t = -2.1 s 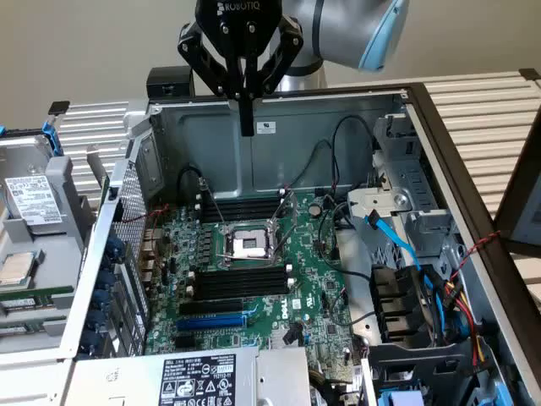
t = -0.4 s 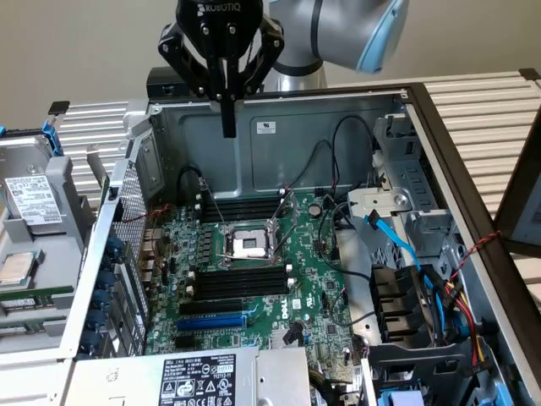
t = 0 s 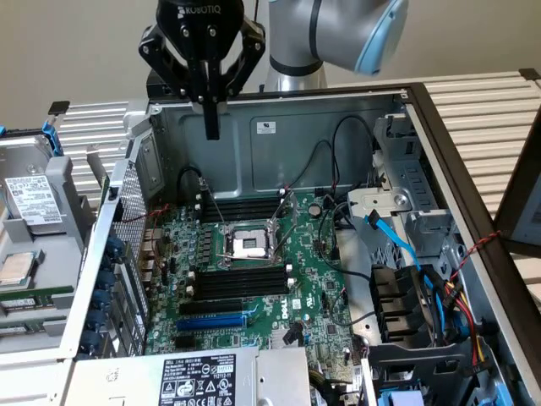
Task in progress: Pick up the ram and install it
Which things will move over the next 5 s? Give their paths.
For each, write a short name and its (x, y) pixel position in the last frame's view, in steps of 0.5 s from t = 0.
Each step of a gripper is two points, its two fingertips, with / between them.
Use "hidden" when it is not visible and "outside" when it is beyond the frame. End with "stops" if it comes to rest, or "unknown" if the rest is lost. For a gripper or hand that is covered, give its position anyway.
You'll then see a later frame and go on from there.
black Robotiq gripper: (210, 140)/(216, 140) (190, 143)/(197, 143) (170, 149)/(177, 148) (151, 154)/(157, 153) (131, 159)/(137, 158) (112, 163)/(118, 162) (92, 168)/(99, 167) (73, 173)/(80, 172) (55, 178)/(62, 177) outside outside

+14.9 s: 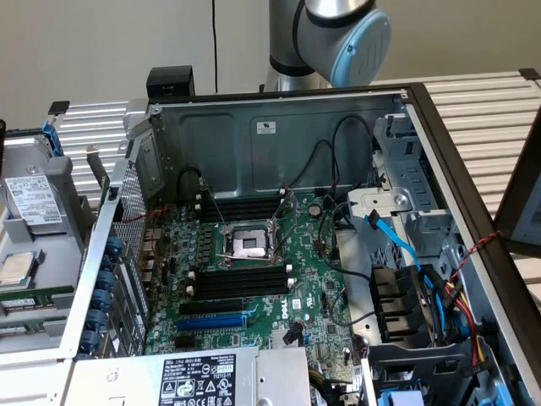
black Robotiq gripper: outside outside outside (0, 265)/(8, 243) (1, 271)/(9, 249) (4, 282)/(12, 260) (6, 294)/(13, 273) (11, 302)/(19, 281) (17, 308)/(26, 288) (20, 314)/(29, 293) (22, 319)/(30, 298)

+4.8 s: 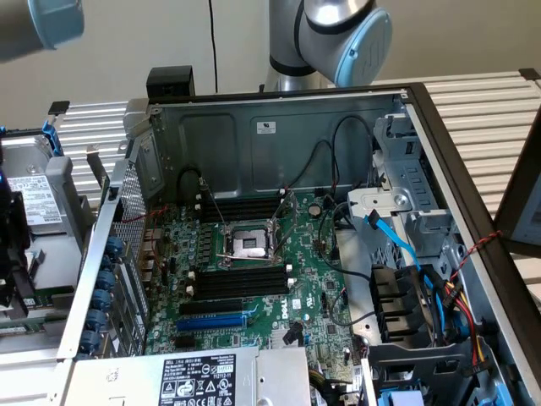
black Robotiq gripper: (21, 317)/(30, 296) (24, 322)/(32, 302) (26, 326)/(33, 306) (29, 327)/(35, 309) (32, 328)/(36, 312) (34, 329)/(37, 315) (36, 329)/(38, 318) stops

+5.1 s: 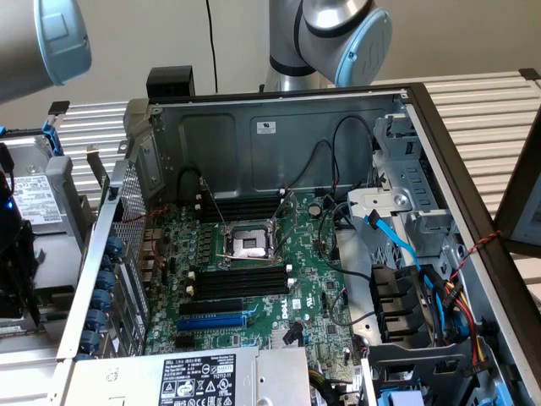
green RAM stick: (24, 326) (23, 325) (22, 320) (19, 309) (17, 295) (14, 280) (11, 266) (9, 249) (6, 231) (4, 217) hidden
black Robotiq gripper: (36, 327)/(38, 321) (36, 326)/(38, 321) (34, 321)/(36, 316) (29, 311)/(31, 306) (21, 296)/(23, 291) (13, 281)/(15, 276) (5, 266)/(7, 261) outside outside outside outside

